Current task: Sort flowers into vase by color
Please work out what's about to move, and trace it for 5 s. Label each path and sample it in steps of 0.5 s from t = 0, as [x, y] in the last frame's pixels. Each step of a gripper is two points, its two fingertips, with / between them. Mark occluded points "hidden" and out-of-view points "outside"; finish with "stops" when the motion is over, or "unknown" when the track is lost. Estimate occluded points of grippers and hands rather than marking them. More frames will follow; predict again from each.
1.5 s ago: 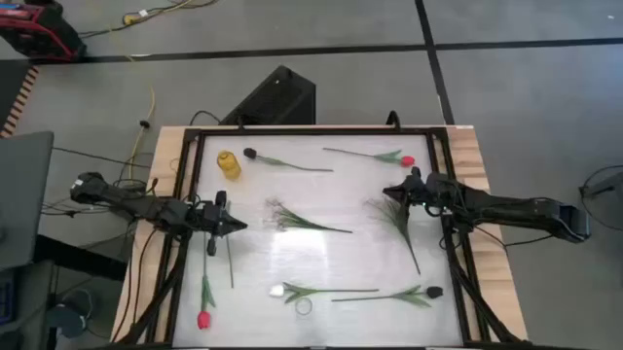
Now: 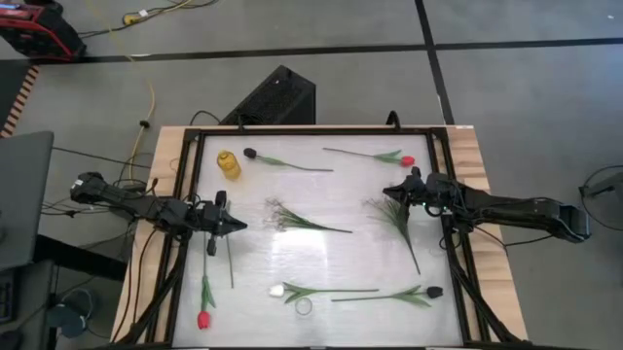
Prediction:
robot's left gripper: [247, 227]/[247, 227] [247, 223]/[247, 223] [243, 206]/[243, 206] [247, 209]/[247, 209] [268, 216]/[268, 221] [281, 201]/[283, 211] [293, 176]/[295, 184] [293, 163]/[292, 171] [293, 161]/[292, 168] [290, 163]/[289, 171] [284, 171]/[283, 172]
robot's right gripper: [383, 191]/[384, 190] [383, 191]/[384, 190] [383, 191]/[384, 190] [383, 191]/[384, 190] [381, 186]/[382, 185] [378, 188]/[378, 187] [366, 206]/[366, 204] [360, 212]/[360, 210] stops

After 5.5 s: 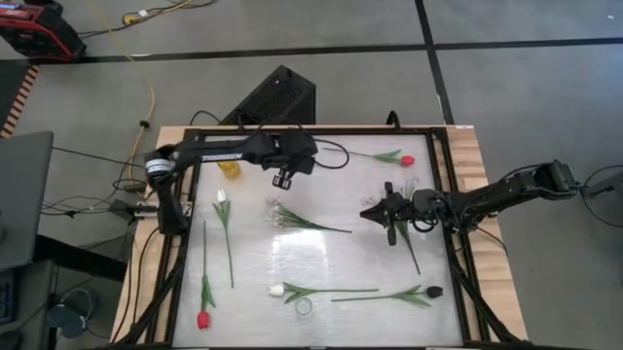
black tulip: [274, 161] [266, 166] [240, 178] [234, 163] [193, 136] [175, 132] [169, 136] [169, 137] [179, 129] [194, 128] [206, 132]
robot's left gripper: [297, 160]/[297, 160] [273, 168]/[273, 168] [250, 185]/[250, 185] [241, 165]/[241, 165] [200, 134]/[200, 134] [186, 133]/[186, 133] [178, 139]/[178, 139] [174, 140]/[174, 140] [183, 131]/[183, 131] [199, 132]/[199, 132] [207, 133]/[202, 137]

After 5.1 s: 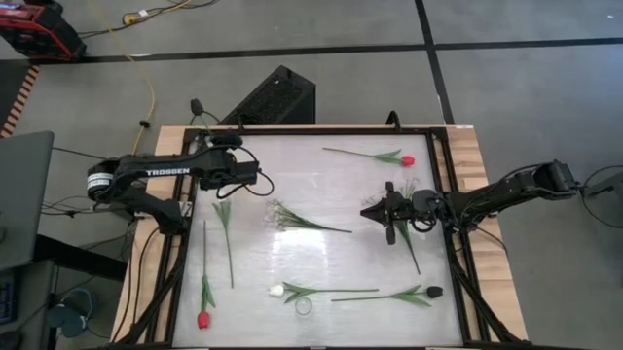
robot's left gripper: [210, 136]/[204, 141] [252, 179]/[249, 187] [285, 225]/[283, 234] [285, 230]/[285, 239] [284, 244]/[283, 252] [278, 266]/[279, 272] [284, 243]/[286, 250] [287, 232]/[289, 239] [314, 217]/[316, 227] [351, 169]/[352, 178] [344, 169]/[346, 177]
robot's right gripper: [360, 214]/[361, 212] [359, 213]/[359, 211] [359, 218]/[359, 216] [360, 219]/[359, 217] [363, 231]/[362, 229] [366, 244]/[365, 241] [367, 245]/[366, 243] [363, 238]/[362, 236] stops

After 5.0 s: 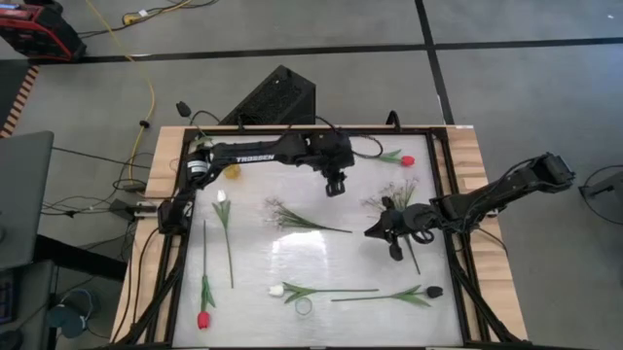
red tulip: [205, 281] [205, 281] [205, 281] [205, 281] [205, 281] [205, 281] [204, 272] [225, 247] [258, 216] [287, 188] [287, 180]
robot's left gripper: [344, 169]/[346, 177] [333, 210]/[333, 220] [259, 244]/[265, 250] [209, 268]/[217, 272] [198, 266]/[206, 270] [207, 269]/[209, 269] [219, 262]/[219, 262] [204, 247]/[204, 247] [262, 242]/[262, 242] [296, 186]/[296, 186] [284, 175]/[284, 175]
robot's right gripper: [365, 236]/[365, 233] [369, 241]/[369, 239] [375, 258]/[375, 256] stops

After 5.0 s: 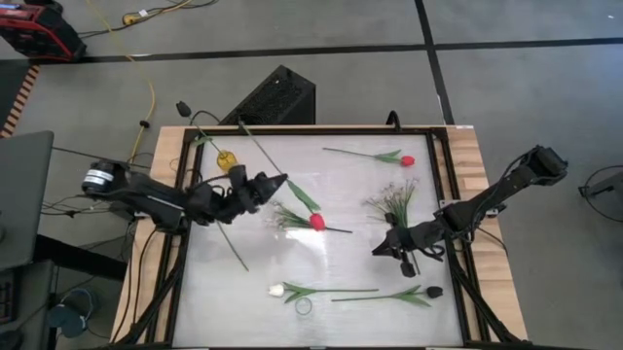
red tulip: [286, 180] [298, 185] [310, 192] [321, 198] [321, 203] [324, 206] [345, 205] [346, 187] [339, 187] [336, 187] [334, 188]
robot's left gripper: [286, 176]/[286, 176] [298, 181]/[298, 181] [324, 196]/[324, 196] [324, 197]/[324, 197] [323, 201]/[323, 201] [322, 197]/[323, 198] [315, 179]/[316, 185] [334, 194]/[335, 206] [338, 193]/[340, 208] [338, 192]/[339, 205] [338, 198]/[338, 199]
robot's right gripper: [373, 254]/[372, 252] [365, 248]/[364, 245] [355, 232]/[355, 231] [337, 188]/[337, 186] [319, 185]/[318, 185] [318, 184]/[318, 184] [345, 193]/[344, 192] [339, 204]/[338, 204] [332, 203]/[332, 202] [328, 203]/[327, 202] [328, 208]/[328, 203]

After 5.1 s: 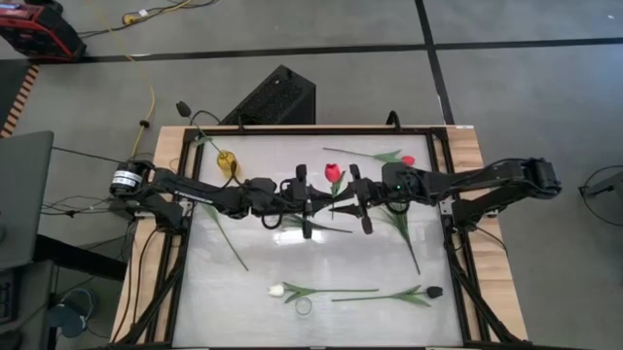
red tulip: [334, 189] [309, 171] [281, 151] [254, 130] [226, 109] [225, 114] [225, 125] [226, 136] stops
robot's left gripper: [338, 198]/[338, 198] [312, 180]/[312, 180] [269, 151]/[269, 151] [238, 129]/[238, 129] [226, 119]/[226, 119] [227, 124]/[227, 124] [221, 131]/[225, 132] [218, 149]/[227, 153] [241, 187]/[246, 193] [273, 216]/[273, 225] [308, 244]/[306, 256]
robot's right gripper: [330, 210]/[329, 203] [367, 216]/[364, 202] [373, 236]/[369, 224] [374, 246]/[370, 233] [374, 248]/[370, 235] [378, 255]/[373, 242] [379, 257]/[374, 245] [379, 257]/[374, 245] [379, 258]/[374, 245] [379, 257]/[374, 245] [398, 284]/[392, 272]

